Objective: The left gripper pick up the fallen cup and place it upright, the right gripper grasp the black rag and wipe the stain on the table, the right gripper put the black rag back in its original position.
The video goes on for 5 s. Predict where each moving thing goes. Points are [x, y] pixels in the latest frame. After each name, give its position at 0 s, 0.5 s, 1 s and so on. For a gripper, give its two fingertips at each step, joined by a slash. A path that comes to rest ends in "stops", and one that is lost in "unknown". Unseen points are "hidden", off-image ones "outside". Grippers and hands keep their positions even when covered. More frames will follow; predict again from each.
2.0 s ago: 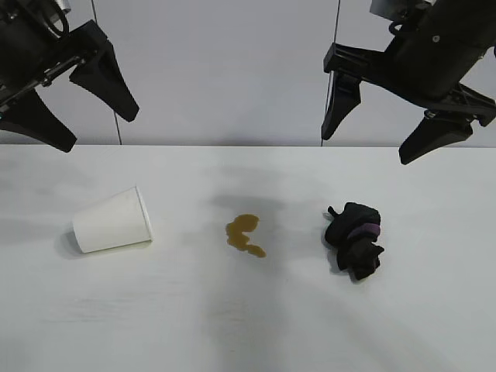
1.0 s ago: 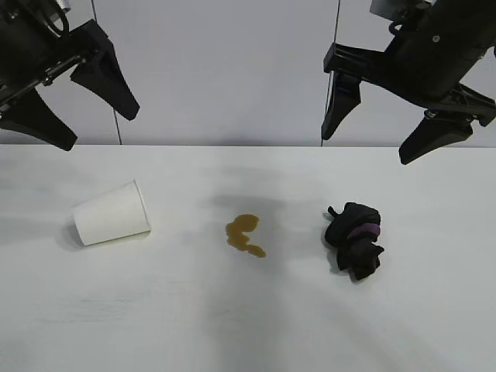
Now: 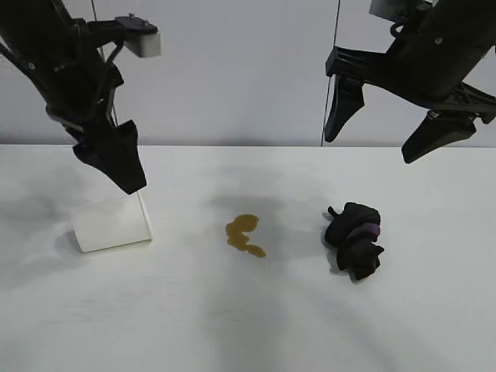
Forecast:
white paper cup: [114, 221] [113, 218] [112, 218] [113, 213] [120, 154] [118, 157] [129, 204] [124, 212] [120, 220] [118, 226] [118, 226]
robot's left gripper: [132, 190]/[147, 215] [131, 212]/[143, 242] [134, 232]/[147, 261] [139, 229]/[147, 247] [142, 139]/[154, 148] [151, 165]/[155, 180] [155, 224]/[158, 240] [151, 189]/[161, 199] [111, 142]/[147, 118] [96, 161]/[143, 137] [97, 159]/[144, 135]
robot's right gripper: [343, 150]/[392, 162] [343, 151]/[392, 163] [343, 151]/[392, 163] [344, 151]/[392, 163] [343, 150]/[392, 162] [339, 139]/[386, 151] [339, 138]/[386, 150] [339, 139]/[386, 151] [341, 144]/[388, 155] [351, 207]/[399, 211] [350, 234]/[391, 238]

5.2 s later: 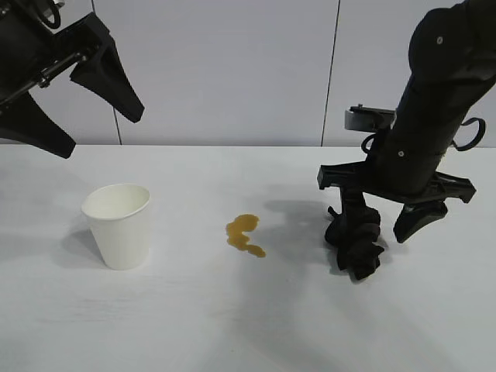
black rag: [355, 239] [355, 236] [304, 235] [254, 234] [227, 236] [213, 240] [248, 238] [315, 232] [343, 240] [347, 244] [347, 244]
robot's left gripper: [97, 159]/[144, 134] [97, 161]/[145, 133] [96, 161]/[145, 132] [96, 161]/[145, 132] [94, 162]/[143, 134] [94, 163]/[143, 134] [94, 163]/[143, 135] [95, 162]/[144, 134] [106, 161]/[155, 128] [110, 159]/[158, 126] [110, 155]/[158, 123]
robot's right gripper: [364, 253]/[378, 254] [344, 214]/[346, 215] [243, 205]/[245, 205] [247, 252]/[249, 252] [319, 224]/[321, 224] [225, 251]/[227, 251] [282, 245]/[284, 245] [359, 229]/[362, 229] [356, 221]/[405, 223] [404, 144]/[455, 157] [392, 140]/[441, 157]

